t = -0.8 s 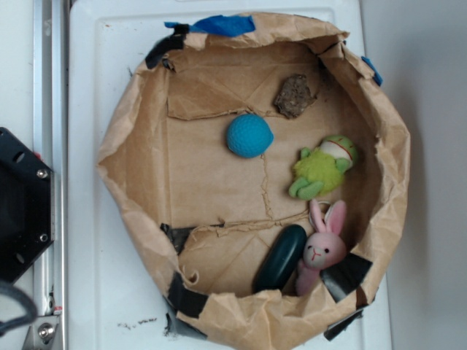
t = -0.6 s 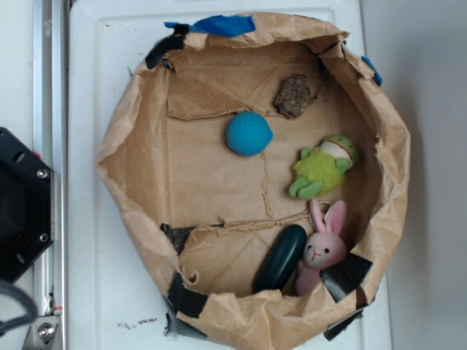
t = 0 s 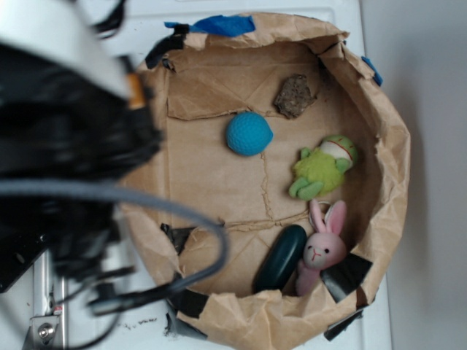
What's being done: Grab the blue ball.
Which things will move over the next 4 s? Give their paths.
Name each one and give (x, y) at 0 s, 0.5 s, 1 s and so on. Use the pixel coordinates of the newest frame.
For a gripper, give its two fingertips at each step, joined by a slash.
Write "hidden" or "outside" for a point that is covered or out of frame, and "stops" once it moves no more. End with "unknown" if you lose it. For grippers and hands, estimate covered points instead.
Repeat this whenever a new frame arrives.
robot's right gripper: (99, 145)/(109, 257) (229, 113)/(235, 204) (217, 108)/(220, 186) (222, 109)/(223, 179) (234, 114)/(232, 180) (251, 114)/(250, 178) (259, 124)/(259, 169) (258, 130)/(258, 164) (260, 146)/(262, 187)

